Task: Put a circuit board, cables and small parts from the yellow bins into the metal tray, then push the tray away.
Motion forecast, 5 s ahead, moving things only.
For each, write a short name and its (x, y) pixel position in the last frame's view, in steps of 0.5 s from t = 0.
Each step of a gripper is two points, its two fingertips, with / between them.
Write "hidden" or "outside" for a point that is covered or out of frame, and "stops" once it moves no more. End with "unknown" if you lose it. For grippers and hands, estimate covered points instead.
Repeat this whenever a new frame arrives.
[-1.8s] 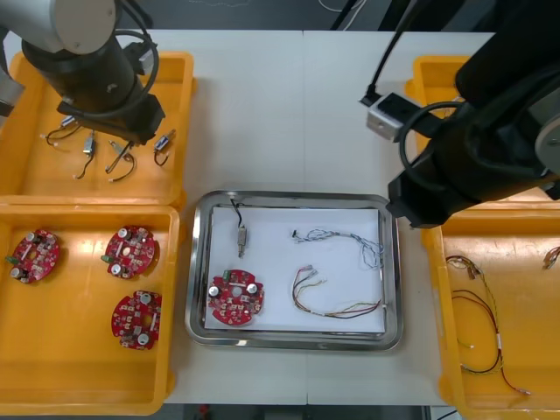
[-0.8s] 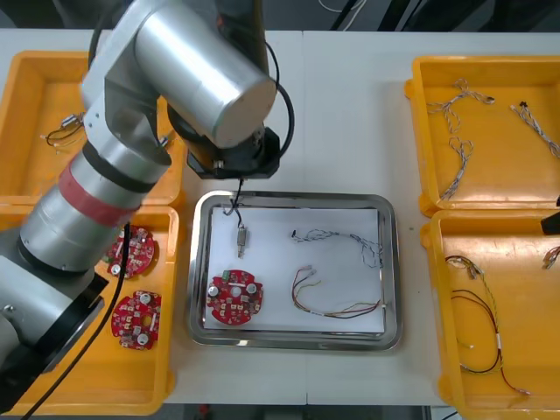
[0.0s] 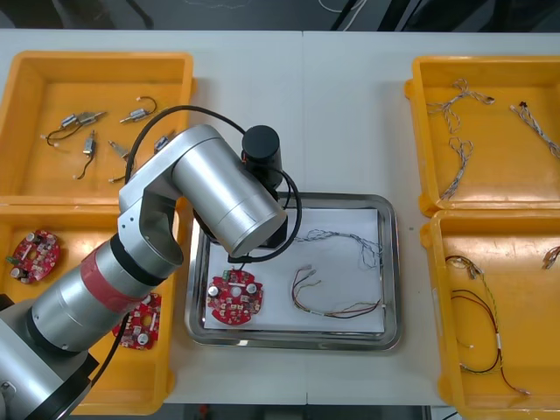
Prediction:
robot's left gripper: (259, 236)/(250, 235) (267, 244)/(257, 243) (278, 243)/(250, 241) (266, 239)/(237, 238) (220, 200)/(189, 202) (166, 169)/(134, 174) (127, 174)/(96, 180) (94, 204)/(62, 211) (62, 223)/(29, 223) (47, 232)/(12, 233) (46, 232)/(11, 232)
robot's right gripper: outside outside outside outside (558, 253)/outside (534, 259)/outside (435, 273)/(456, 250) (366, 297)/(377, 265) (316, 332)/(320, 297) (304, 341)/(306, 308) (295, 355)/(296, 322)

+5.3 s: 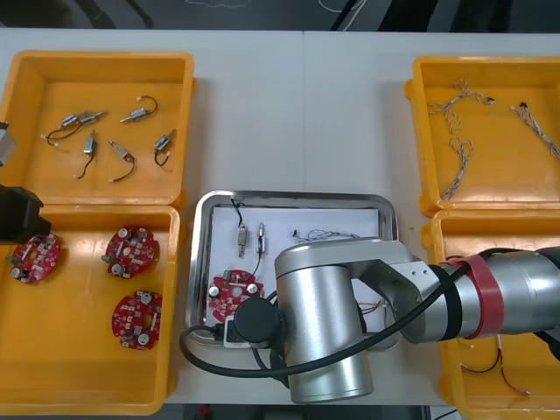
small silver motor with wire: (261, 243) (261, 243) (261, 242) (261, 241) (261, 241) (260, 241) (260, 239) (259, 238) (261, 225) (260, 208) (256, 190)
metal tray: (294, 270) (294, 270) (294, 269) (294, 269) (294, 269) (293, 268) (292, 267) (292, 266) (292, 251) (292, 233) (290, 211)
round red circuit board: (235, 297) (235, 297) (235, 296) (235, 296) (235, 296) (235, 295) (234, 293) (234, 292) (236, 277) (236, 259) (233, 239)
small silver motor with wire: (241, 232) (241, 232) (241, 231) (241, 230) (241, 230) (240, 229) (240, 227) (240, 226) (241, 213) (241, 197) (237, 179)
grey twisted cable: (343, 242) (343, 242) (343, 242) (343, 241) (343, 241) (343, 241) (342, 240) (342, 239) (342, 226) (340, 208) (334, 187)
multicoloured cable: (327, 300) (327, 300) (327, 299) (327, 298) (327, 298) (327, 298) (326, 297) (326, 296) (327, 281) (326, 262) (323, 240)
robot's right gripper: (297, 356)/(297, 323) (294, 350)/(295, 318) (293, 353)/(294, 321) (291, 357)/(292, 325) (292, 358)/(293, 326) (291, 355)/(293, 327) (291, 345)/(292, 336) (290, 345)/(291, 336) (289, 329)/(290, 320) (291, 309)/(292, 301) (288, 284)/(288, 276)

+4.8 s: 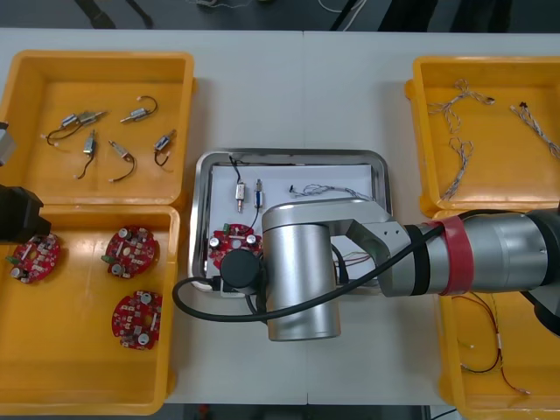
small silver motor with wire: (258, 198) (253, 178) (255, 154) (259, 131) (262, 116) (266, 106) (266, 98) (263, 90) (268, 83) stops
metal tray: (291, 220) (287, 198) (286, 172) (288, 149) (290, 133) (294, 124) (295, 114) (293, 104) (296, 98) stops
round red circuit board: (235, 248) (231, 225) (232, 198) (234, 173) (237, 156) (242, 147) (243, 138) (242, 130) (246, 122) stops
small silver motor with wire: (239, 187) (235, 167) (237, 143) (242, 120) (246, 104) (250, 95) (250, 87) (247, 79) (252, 72) stops
grey twisted cable: (337, 196) (331, 174) (331, 152) (334, 132) (335, 119) (338, 109) (337, 99) (333, 89) (338, 83) stops
multicoloured cable: (325, 249) (319, 225) (318, 199) (320, 176) (322, 161) (325, 151) (325, 141) (324, 130) (327, 124) stops
robot's right gripper: (290, 294)/(290, 286) (286, 269)/(286, 261) (284, 239)/(284, 232) (281, 212)/(282, 205) (283, 194)/(284, 187) (291, 183)/(292, 177) (285, 178)/(285, 172) (287, 164)/(287, 157) (291, 154)/(291, 148) (291, 161)/(293, 140) (279, 175)/(285, 149)

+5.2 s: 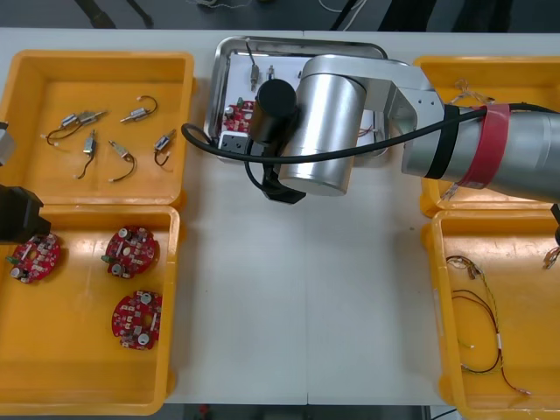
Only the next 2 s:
robot's right gripper: (274, 185)/(280, 158) (295, 219)/(309, 191) (361, 221)/(385, 199) (480, 221)/(511, 214) (554, 238)/outside

